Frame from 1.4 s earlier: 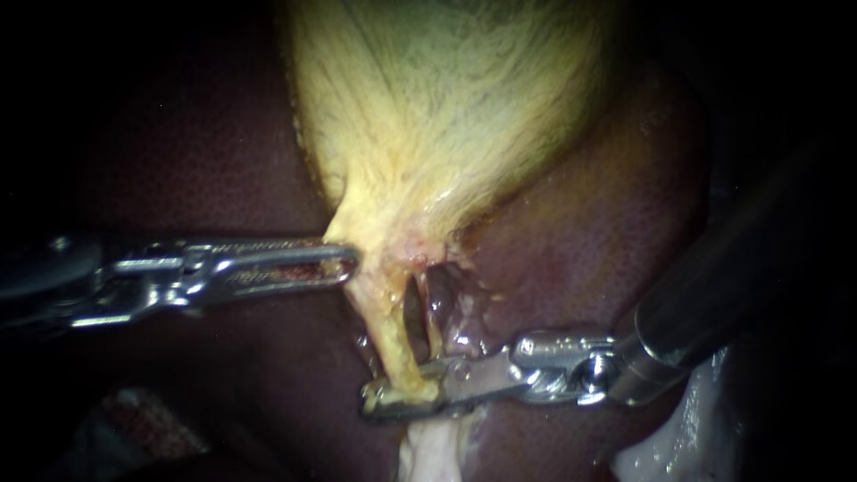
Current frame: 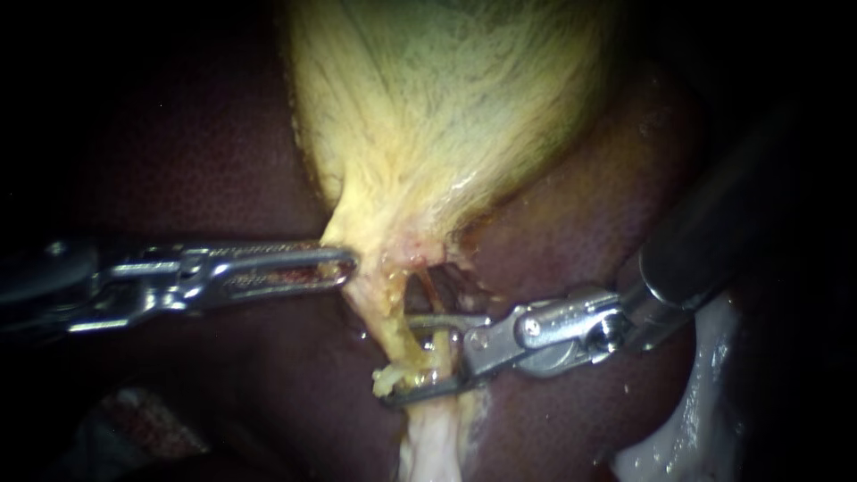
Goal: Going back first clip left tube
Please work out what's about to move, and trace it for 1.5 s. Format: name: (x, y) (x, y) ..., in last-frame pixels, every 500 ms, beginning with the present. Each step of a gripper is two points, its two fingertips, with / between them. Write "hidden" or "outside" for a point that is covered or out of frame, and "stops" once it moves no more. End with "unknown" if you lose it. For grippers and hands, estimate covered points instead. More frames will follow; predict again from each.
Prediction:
right gripper: (396, 323)/(384, 402) (431, 311)/(429, 392) (487, 277)/(483, 363) (508, 278)/(510, 368)

